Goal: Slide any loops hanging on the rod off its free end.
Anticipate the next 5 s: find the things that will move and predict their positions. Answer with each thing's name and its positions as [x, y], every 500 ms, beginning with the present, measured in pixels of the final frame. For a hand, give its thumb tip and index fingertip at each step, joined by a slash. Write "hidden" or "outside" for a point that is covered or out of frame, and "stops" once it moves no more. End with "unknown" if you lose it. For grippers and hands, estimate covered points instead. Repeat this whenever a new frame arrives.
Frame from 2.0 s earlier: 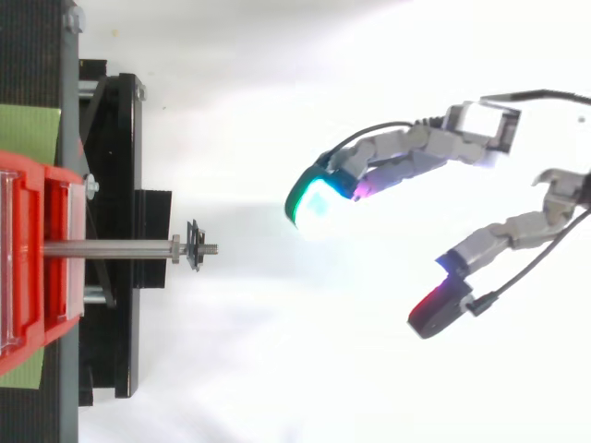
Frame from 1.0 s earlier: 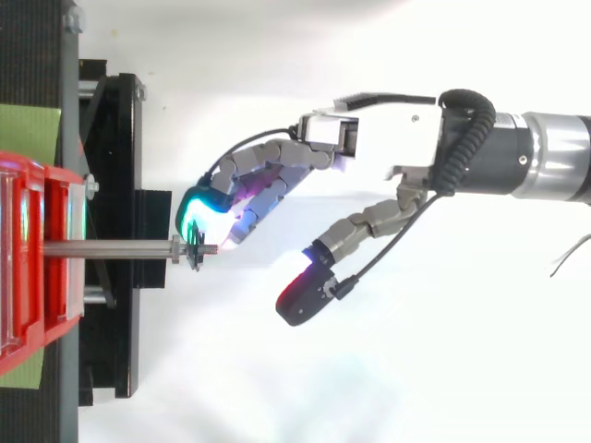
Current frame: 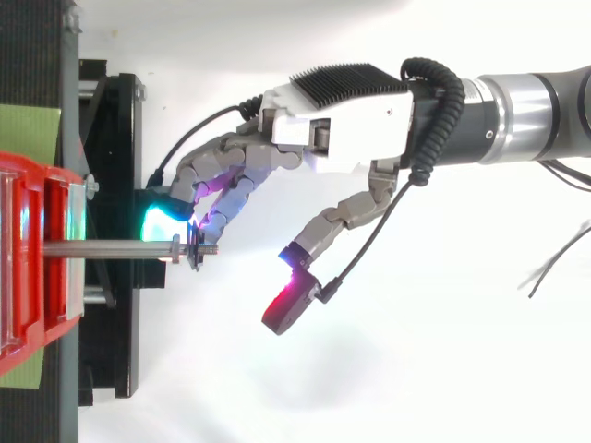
black rectangular loop: [191, 245] [191, 245] [191, 245] [191, 245] [191, 246] [190, 246] [197, 245] [215, 246] [244, 234] [276, 209] [306, 181]
black rectangular loop: [195, 246] [195, 246] [195, 246] [195, 246] [194, 247] [193, 247] [201, 246] [218, 247] [246, 236] [279, 211] [309, 184]
black rectangular loop: [199, 247] [199, 247] [199, 247] [199, 247] [198, 248] [197, 248] [205, 247] [222, 249] [250, 238] [282, 213] [313, 184]
robot hand: [265, 324]/[159, 254] [252, 309]/[153, 239] [242, 314]/[154, 246] [232, 310]/[159, 254] [218, 292]/[168, 261] [207, 277]/[175, 266] [215, 275]/[183, 264] [232, 275]/[201, 264] [260, 264]/[228, 252] [289, 243]/[259, 230] [315, 220]/[289, 208]

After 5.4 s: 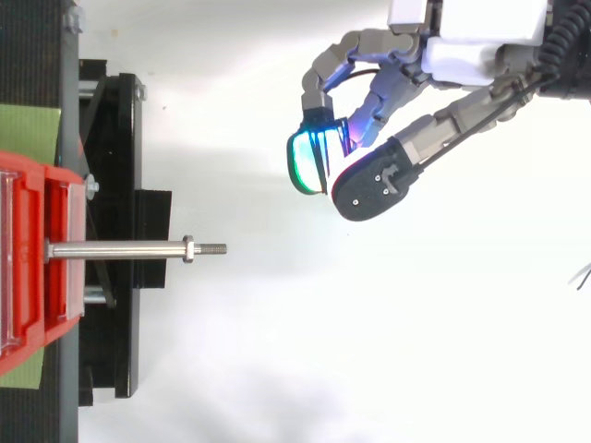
black rectangular loop: [330, 160] [338, 150] [336, 139] [337, 140] [338, 144] [337, 146] [334, 147] [333, 147] [333, 144] [350, 150] [336, 145]
black rectangular loop: [333, 162] [344, 150] [344, 140] [345, 142] [346, 148] [343, 156] [341, 164] [353, 167] [366, 162] [383, 163] [339, 227]
black rectangular loop: [337, 161] [346, 150] [345, 140] [347, 141] [348, 148] [347, 156] [349, 180] [355, 209] stops
robot hand: [336, 201]/[313, 190] [331, 166]/[317, 183] [327, 153]/[313, 174] [320, 128]/[314, 175] [320, 122]/[315, 178] [326, 142]/[313, 179] [333, 171]/[308, 181] [328, 162]/[307, 180] [336, 176]/[307, 177] [350, 180]/[326, 181] [342, 171]/[308, 176]

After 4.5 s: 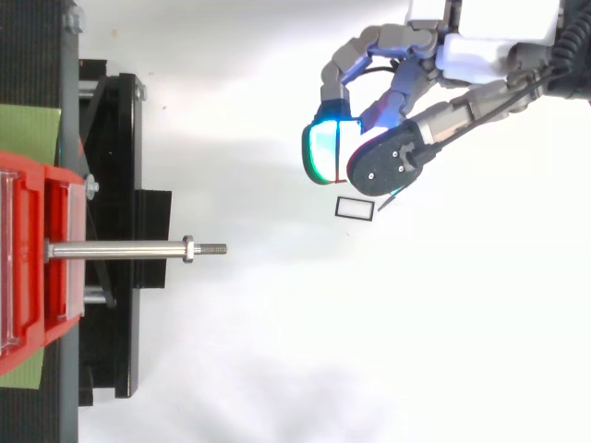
black rectangular loop: [350, 150] [336, 145] [323, 150] [317, 154] [316, 158] [312, 159] [315, 157] [332, 151] [364, 137] [390, 97] [388, 74]
black rectangular loop: [383, 163] [339, 227] [338, 253] [337, 263] stops
robot hand: [350, 180]/[326, 181] [342, 171]/[308, 176] [327, 149]/[297, 179] [314, 148]/[290, 183] [304, 167]/[288, 185] [303, 167]/[286, 184] [303, 166]/[288, 182] [315, 165]/[303, 175] [347, 148]/[333, 161] [370, 100]/[361, 121] [369, 72]/[359, 98]

